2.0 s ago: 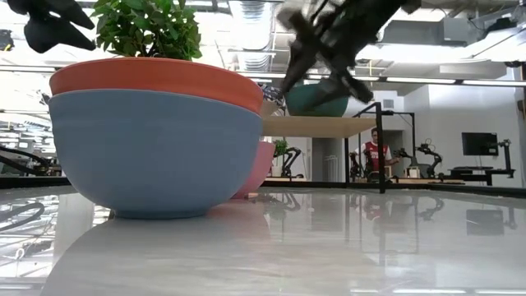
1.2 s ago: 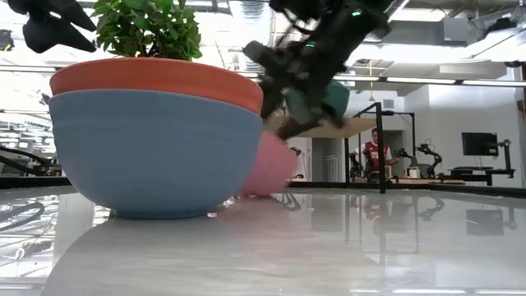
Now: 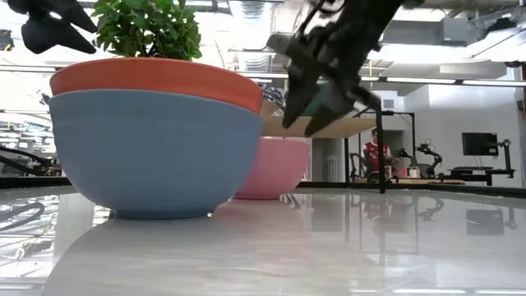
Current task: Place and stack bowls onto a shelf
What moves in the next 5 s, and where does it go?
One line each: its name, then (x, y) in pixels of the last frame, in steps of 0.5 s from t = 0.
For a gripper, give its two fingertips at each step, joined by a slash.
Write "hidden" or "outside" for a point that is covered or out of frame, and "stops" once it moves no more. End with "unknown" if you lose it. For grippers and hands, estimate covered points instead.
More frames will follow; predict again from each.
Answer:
pink bowl: (262, 169) (274, 161) (268, 165) (242, 169) (243, 169) (242, 167) (244, 157) (261, 109) (295, 49) (324, 47) (329, 61)
orange bowl: (156, 123) (156, 123) (156, 123) (156, 123) (156, 123) (154, 122) (143, 117) (139, 115) stops
blue bowl: (155, 153) (155, 153) (155, 153) (155, 153) (155, 153) (153, 152) (142, 150) (137, 149) stops
robot's right gripper: (286, 127)/(307, 136) (299, 174)/(302, 175) (318, 145)/(319, 145) (329, 72)/(333, 76) (290, 114)/(312, 126) (271, 160)/(293, 169) (274, 166)/(275, 166) (287, 128)/(288, 128) (322, 58)/(323, 59) (347, 57)/(348, 58) (352, 68)/(353, 68)

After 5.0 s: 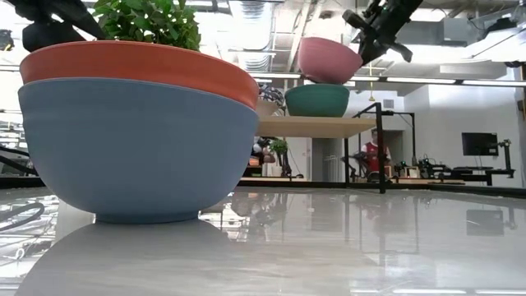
pink bowl: (329, 61) (318, 76) (318, 85) (319, 93) stops
orange bowl: (139, 115) (139, 115) (139, 115) (139, 115) (139, 115) (139, 115) (146, 111) (154, 107) (110, 101) (141, 98) (218, 91)
blue bowl: (137, 149) (137, 149) (137, 149) (137, 149) (137, 149) (137, 149) (143, 146) (149, 144) (110, 143) (137, 141) (216, 131)
robot's left gripper: (101, 53)/(106, 37) (101, 52)/(107, 37) (101, 52)/(107, 37) (102, 52)/(109, 36) (100, 54)/(106, 38) (95, 57)/(99, 41) (93, 58)/(96, 42) stops
robot's right gripper: (352, 68)/(353, 68) (341, 84)/(342, 85) (338, 89)/(342, 90) (333, 70)/(344, 75) (311, 30)/(322, 44) (275, 45)/(291, 62) (236, 67)/(257, 87) (218, 99)/(244, 118) (215, 101)/(242, 120) (215, 131)/(239, 145) (266, 126)/(268, 127)

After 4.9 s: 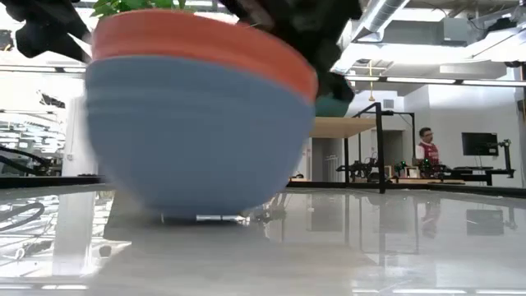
orange bowl: (203, 95) (279, 75) (309, 94) (292, 80) (284, 74) (250, 47) (236, 35) (233, 36) (232, 43) (230, 49) (220, 40)
blue bowl: (200, 138) (279, 104) (312, 120) (293, 108) (285, 101) (246, 73) (231, 59) (229, 61) (228, 70) (226, 78) (214, 77)
robot's left gripper: (91, 59)/(95, 43) (91, 59)/(95, 43) (91, 60)/(95, 44) (89, 61)/(92, 45) (98, 45)/(103, 23) (123, 43)/(131, 18) (155, 60)/(166, 32) (156, 47)/(167, 17) (156, 48)/(169, 19) (154, 66)/(170, 42) (159, 75)/(175, 52)
robot's right gripper: (257, 131)/(258, 132) (312, 98)/(313, 99) (342, 109)/(343, 109) (328, 109)/(329, 109) (317, 105)/(318, 106) (282, 88)/(283, 89) (268, 80)/(269, 81) (267, 82)/(268, 83) stops

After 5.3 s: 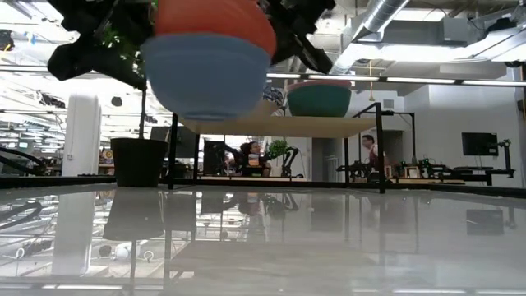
orange bowl: (215, 35) (208, 35) (223, 29) (266, 22) (305, 49) (309, 72) (312, 81) (317, 85) stops
blue bowl: (206, 76) (204, 150) (230, 141) (219, 163) (221, 164) (221, 164) (221, 164) (221, 164) (221, 164) (221, 164) (228, 152)
robot's left gripper: (149, 85)/(166, 66) (146, 88)/(162, 71) (136, 93)/(152, 76) (131, 71)/(145, 49) (131, 72)/(143, 52) (130, 80)/(142, 63) (128, 70)/(139, 53) stops
robot's right gripper: (252, 73)/(253, 74) (246, 67)/(247, 68) (250, 73)/(251, 74) (291, 23)/(292, 24) (333, 57)/(334, 57) (335, 81)/(336, 82) (339, 88)/(342, 89) (341, 83)/(346, 84) (336, 51)/(347, 57) (290, 64)/(305, 71) (267, 147)/(284, 150)

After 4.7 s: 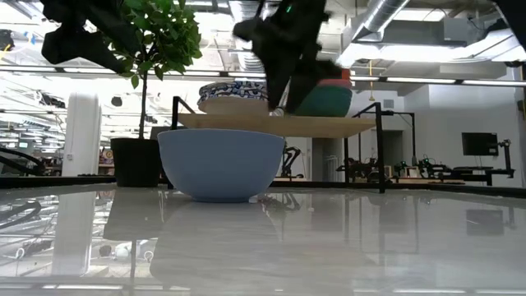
blue bowl: (221, 164) (232, 143) (243, 122) (284, 37) (323, 32) (326, 53) (322, 76) (324, 63) (331, 27) (327, 51) (322, 82)
robot's left gripper: (125, 70)/(136, 52) (124, 70)/(135, 52) (124, 70)/(135, 53) (124, 71)/(134, 54) (124, 71)/(135, 55) (127, 75)/(138, 60) (126, 77)/(137, 62) (127, 76)/(139, 61) (125, 57)/(135, 38) stops
robot's right gripper: (276, 107)/(292, 112) (267, 154)/(280, 157) (282, 146)/(283, 146) (310, 45)/(311, 45) (353, 32)/(354, 33) (347, 68)/(348, 68) (342, 81)/(345, 82) (343, 69)/(346, 71) (356, 22)/(359, 24) (336, 55)/(339, 57) (342, 84)/(345, 85)

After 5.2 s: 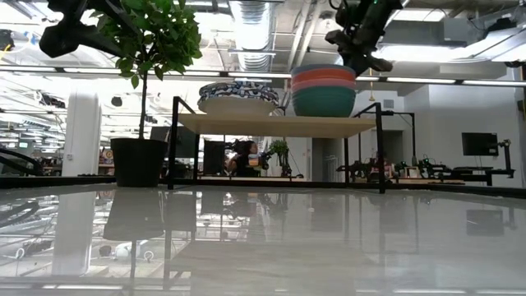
robot's left gripper: (125, 55)/(137, 36) (125, 55)/(137, 36) (126, 55)/(138, 36) (126, 55)/(138, 37) (126, 55)/(137, 36) (121, 56)/(130, 36) outside outside outside (118, 5)/outside (117, 45)/(101, 16)
robot's right gripper: (343, 84)/(346, 86) (343, 85)/(346, 86) (344, 85)/(346, 86) (339, 82)/(351, 89) (349, 56)/(363, 65) (377, 11)/(388, 25) outside outside outside/(445, 10) (429, 16)/(423, 44) (422, 22)/(414, 48)

